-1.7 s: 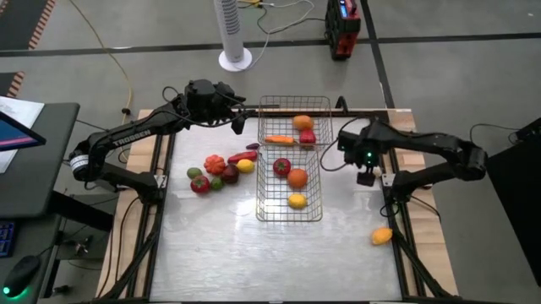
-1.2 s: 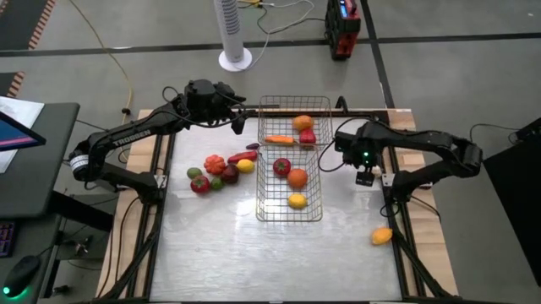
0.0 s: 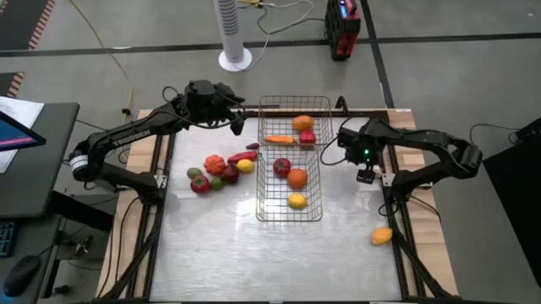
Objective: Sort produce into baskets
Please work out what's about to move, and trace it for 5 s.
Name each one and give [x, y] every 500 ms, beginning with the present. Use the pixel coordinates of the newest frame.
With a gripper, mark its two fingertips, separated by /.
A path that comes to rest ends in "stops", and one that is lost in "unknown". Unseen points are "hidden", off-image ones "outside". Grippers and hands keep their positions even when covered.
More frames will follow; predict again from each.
robot's right gripper: [369, 177]/[374, 161] [354, 157]/[363, 144] [365, 154]/[377, 146] [361, 163]/[375, 158] [358, 179]/[368, 170] [360, 177]/[370, 166] [365, 177]/[375, 165] [366, 176]/[376, 164] [369, 178]/[380, 167] [370, 177]/[382, 167] [367, 173]/[378, 163]

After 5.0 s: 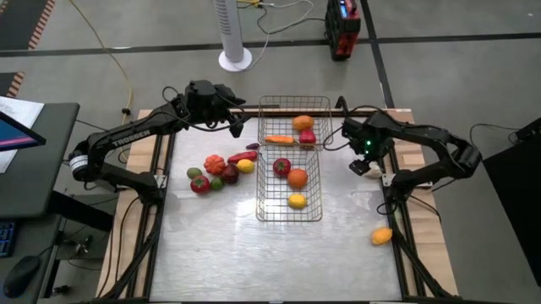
robot's right gripper: [367, 173]/[378, 163] [369, 177]/[380, 167] [368, 178]/[380, 167] [365, 184]/[375, 172] [373, 183]/[383, 171] [366, 190]/[376, 179] [354, 196]/[360, 183] [354, 197]/[362, 185] [354, 197]/[361, 187] [354, 195]/[360, 187] [325, 162]/[332, 154]

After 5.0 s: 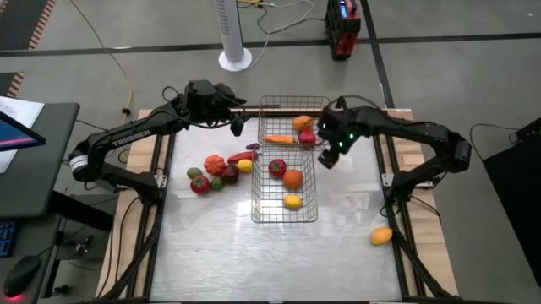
dark red apple: [230, 174] [230, 174] [230, 174] [230, 174] [230, 174] hidden hidden hidden hidden [249, 160] [269, 166]
robot's left gripper: [246, 102]/[254, 113] [249, 103]/[257, 112] [244, 113]/[251, 122] [224, 150]/[230, 159] [228, 161]/[238, 170] [226, 170]/[237, 178] [221, 174]/[232, 183] [220, 174]/[232, 186] [219, 169]/[229, 179] [242, 154]/[249, 166] [264, 161]/[271, 174]
robot's right gripper: [325, 162]/[332, 154] [314, 124]/[323, 115] [321, 143]/[330, 131] [322, 136]/[332, 124] [322, 132]/[332, 121] [323, 134]/[333, 122] [324, 134]/[333, 122] [324, 134]/[333, 122] [324, 135]/[333, 122] [323, 129]/[333, 117] [323, 129]/[332, 118]

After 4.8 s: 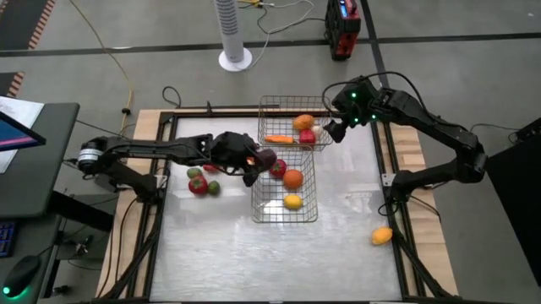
dark red apple: [266, 158] [272, 178] [278, 197] [283, 213] stops
yellow lemon: [246, 163] [245, 164] [245, 164] [245, 165] [246, 167] [244, 160] [258, 157] [270, 165] [273, 176] [276, 187] [276, 187]
red chili pepper: hidden hidden hidden [243, 154] [243, 142] [243, 137] hidden hidden hidden [243, 138] [243, 140]
small purple eggplant: [253, 146] [253, 146] [253, 146] [253, 145] [257, 137] stops
robot's left gripper: [260, 155]/[267, 168] [259, 155]/[267, 169] [236, 158]/[241, 174] [245, 156]/[249, 171] [244, 162]/[247, 175] [240, 161]/[243, 170] [258, 159]/[261, 167] [270, 152]/[275, 168] [244, 130]/[252, 142] [240, 127]/[247, 138] [242, 131]/[245, 145]
robot's right gripper: [323, 129]/[333, 117] [323, 129]/[332, 118] [323, 129]/[332, 118] [321, 128]/[331, 117] [321, 127]/[331, 116] [320, 125]/[330, 115] [318, 122]/[328, 112] [318, 123]/[328, 113] [318, 123]/[328, 113] [316, 123]/[327, 113] [314, 121]/[325, 111]

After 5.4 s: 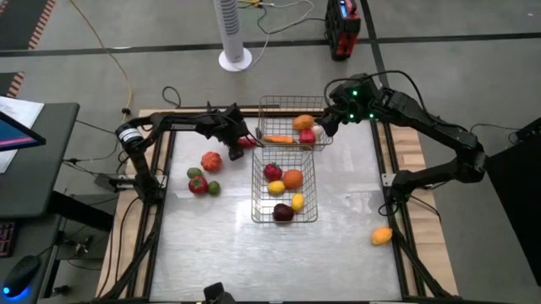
red chili pepper: [243, 142] [240, 124] [254, 124] [272, 128] stops
small orange pumpkin: [211, 161] [211, 161] [211, 161] [211, 161] [211, 161] [211, 162] [222, 150] [235, 134] [255, 131] [277, 131] [290, 131]
robot's left gripper: [239, 139]/[242, 148] [235, 131]/[237, 135] [260, 122]/[263, 126] [257, 114]/[265, 123] [227, 138]/[235, 145] [207, 150]/[221, 159] [205, 158]/[219, 170] [224, 138]/[236, 148] [257, 118]/[268, 129] [262, 118]/[274, 132] [231, 140]/[241, 155]

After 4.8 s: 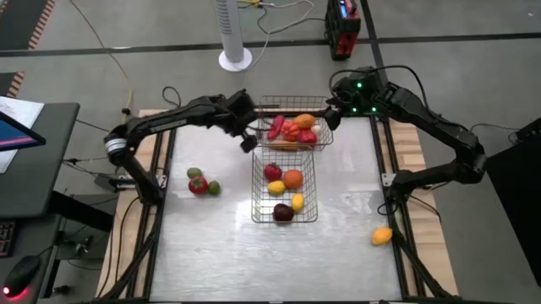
oval green fruit: [194, 173] hidden hidden hidden hidden hidden [208, 144] [209, 142] [211, 138] hidden hidden
red tomato: [198, 185] [196, 186] [194, 187] [186, 187] [186, 183] [187, 179] [192, 162] hidden hidden hidden hidden
robot's left gripper: [246, 126]/[256, 141] [208, 171]/[216, 188] [200, 177]/[201, 198] [199, 183]/[201, 202] [185, 182]/[192, 199] [184, 184]/[195, 199] [196, 178]/[207, 193] [204, 186]/[214, 200] [207, 185]/[221, 194] [212, 187]/[219, 191] [234, 168]/[240, 172]

